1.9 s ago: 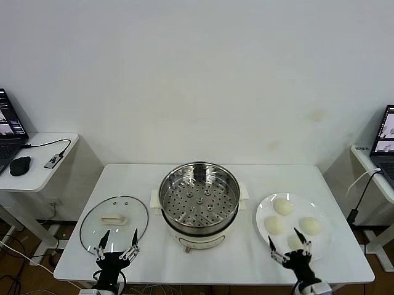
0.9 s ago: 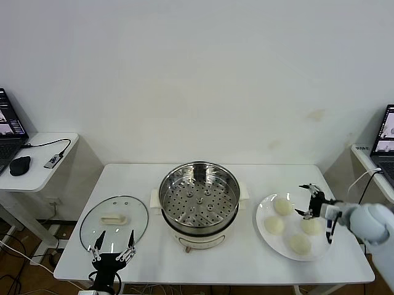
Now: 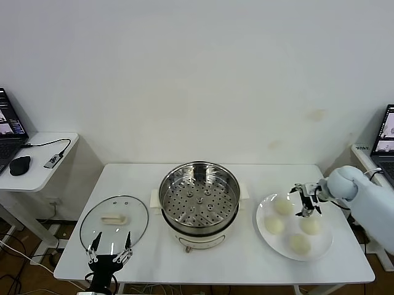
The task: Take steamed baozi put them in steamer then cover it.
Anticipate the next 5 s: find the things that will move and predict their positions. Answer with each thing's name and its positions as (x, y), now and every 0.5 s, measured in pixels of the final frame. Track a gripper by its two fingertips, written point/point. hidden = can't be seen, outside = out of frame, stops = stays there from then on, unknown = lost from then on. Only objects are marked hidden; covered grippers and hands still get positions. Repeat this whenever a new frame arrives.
white baozi: (283, 206) (283, 206) (281, 205) (284, 203) (286, 190) (266, 165) (227, 158) (203, 168) (195, 175) stops
robot's left gripper: (102, 231)/(130, 231) (101, 230)/(130, 230) (102, 230)/(130, 230) (102, 230)/(131, 230) (104, 229)/(132, 229) (104, 225)/(132, 226) (101, 224)/(129, 225) stops
robot's right gripper: (289, 194)/(293, 215) (284, 196)/(287, 216) (283, 199)/(285, 213) (287, 198)/(289, 208) (284, 177)/(286, 187) (250, 152)/(253, 163) (213, 157)/(219, 167) (196, 167)/(207, 176) (189, 174)/(202, 180) (187, 171)/(208, 178) (199, 162)/(220, 174)

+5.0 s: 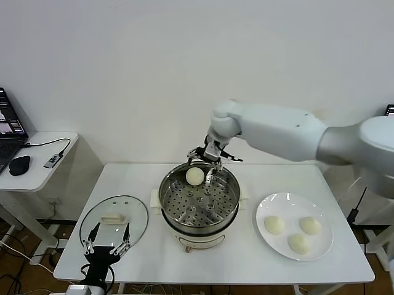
white baozi: (274, 225) (274, 225) (274, 225) (274, 225) (274, 225) (274, 225) (272, 221) (261, 199) (250, 178) (213, 176) (186, 187)
robot's right gripper: (199, 162)/(220, 174) (242, 163)/(257, 182) (278, 183)/(287, 205) (284, 202)/(292, 224) (276, 212)/(283, 233) (272, 215)/(278, 233) (275, 211)/(279, 226) (276, 187)/(280, 203) (244, 164)/(248, 182) (204, 170)/(207, 186) (183, 182)/(184, 198)

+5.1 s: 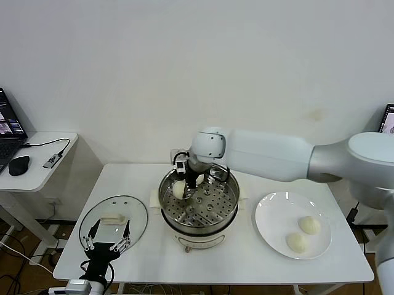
white baozi: (182, 189) (177, 194) stops
white baozi: (297, 242) (297, 242) (297, 242) (297, 242) (297, 242) (297, 242) (297, 241) (297, 240) (297, 238) (291, 211) (263, 174)
robot's right gripper: (180, 184)/(182, 200) (178, 183)/(180, 204) (204, 171)/(210, 194) (257, 181)/(266, 204) (293, 202)/(304, 226) (298, 221)/(309, 244) (296, 229)/(306, 252) (296, 233)/(302, 252) (296, 231)/(302, 247) (291, 196)/(295, 211) (251, 162)/(256, 177)

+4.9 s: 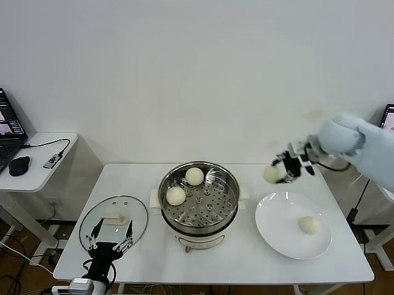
white baozi: (273, 174) (221, 176) (203, 192) (193, 204) (195, 210) stops
robot's right gripper: (262, 163)/(267, 179) (213, 173)/(222, 188) (188, 192)/(201, 203) (188, 203)/(203, 210) (190, 207)/(210, 213) (195, 192)/(218, 202) (230, 171)/(245, 192) (283, 179)/(292, 203) (312, 196)/(318, 220) (316, 212)/(321, 234) (314, 215)/(318, 237)

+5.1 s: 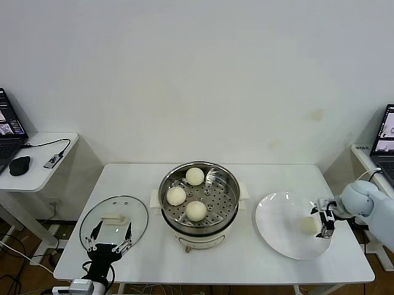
white baozi: (310, 225) (309, 225) (297, 205) (284, 185) (255, 172) (227, 181) (215, 187) (215, 192) stops
robot's left gripper: (103, 221)/(132, 223) (103, 221)/(132, 223) (104, 220)/(132, 222) (106, 218)/(134, 220) (104, 218)/(133, 220) (102, 218)/(131, 220) (101, 218)/(130, 219) (101, 218)/(130, 219) (100, 216)/(129, 217) (103, 216)/(132, 219) (95, 211)/(125, 215)
robot's right gripper: (313, 215)/(317, 237) (312, 217)/(315, 234) (311, 210)/(314, 226) (290, 179)/(292, 196) (249, 163)/(250, 180) (222, 173)/(224, 190) (218, 180)/(220, 196) (218, 177)/(221, 199) (216, 164)/(215, 188) (220, 145)/(207, 167) (273, 149)/(249, 162)

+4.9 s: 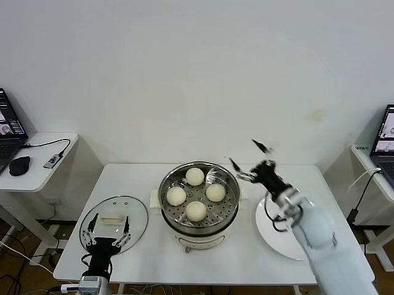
glass lid with cream handle: (114, 226) (114, 226) (114, 226) (114, 226) (114, 226) (113, 225) (112, 225) (110, 224) (119, 215) (130, 203) (141, 192)
robot's left gripper: (98, 213)/(128, 216) (87, 208)/(110, 220) (94, 210)/(102, 225) (102, 206)/(106, 222) (109, 204)/(112, 219) (112, 197)/(115, 212) (111, 197)/(113, 209) (111, 201)/(112, 204) (98, 192)/(99, 194) (93, 173)/(94, 175) (128, 163)/(129, 165)
robot's right gripper: (259, 142)/(235, 158) (316, 179)/(288, 184) (347, 204)/(316, 203) (354, 214)/(322, 211) (358, 218)/(325, 215) (357, 221)/(325, 218) (354, 220)/(323, 218) (348, 219)/(317, 218) (338, 217)/(308, 217) (327, 215)/(297, 217) (320, 218)/(292, 219)

